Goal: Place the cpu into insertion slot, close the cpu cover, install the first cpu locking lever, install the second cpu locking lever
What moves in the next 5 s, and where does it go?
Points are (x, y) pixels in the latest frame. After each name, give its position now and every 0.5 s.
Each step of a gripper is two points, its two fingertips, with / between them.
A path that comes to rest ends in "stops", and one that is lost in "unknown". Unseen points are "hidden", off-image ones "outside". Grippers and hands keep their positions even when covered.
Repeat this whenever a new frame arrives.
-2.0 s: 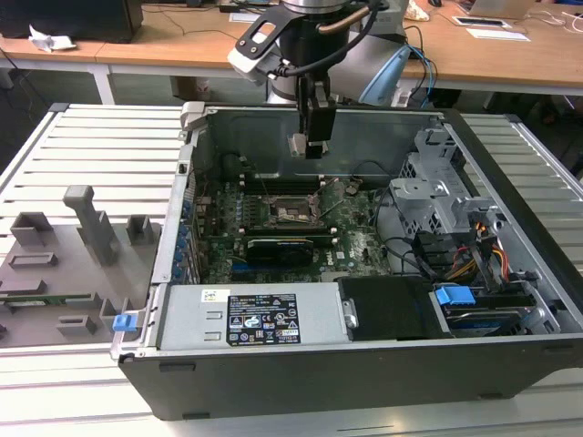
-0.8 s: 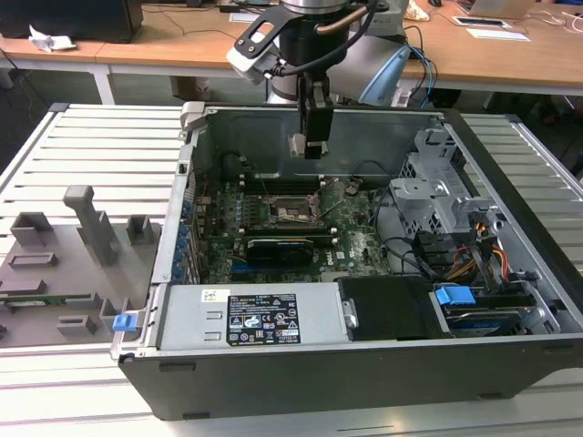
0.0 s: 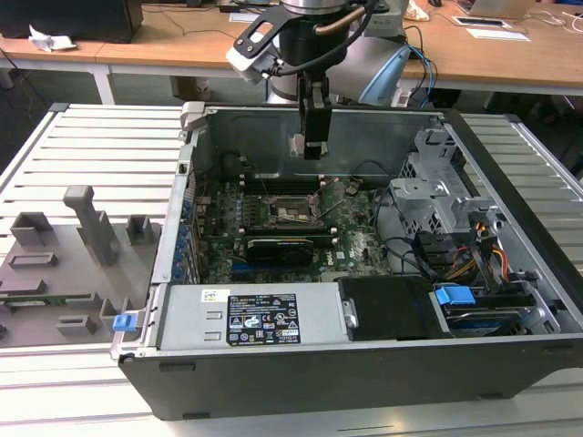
square silver CPU: (309, 146) (309, 147) (308, 151) (308, 154) (307, 156) (307, 157) (307, 158) stops
gripper: (312, 161)/(309, 141) (311, 163)/(308, 143) (310, 166)/(308, 147) (310, 169)/(307, 149) (310, 170)/(307, 151) (310, 171)/(307, 152) (309, 173)/(307, 153) stops

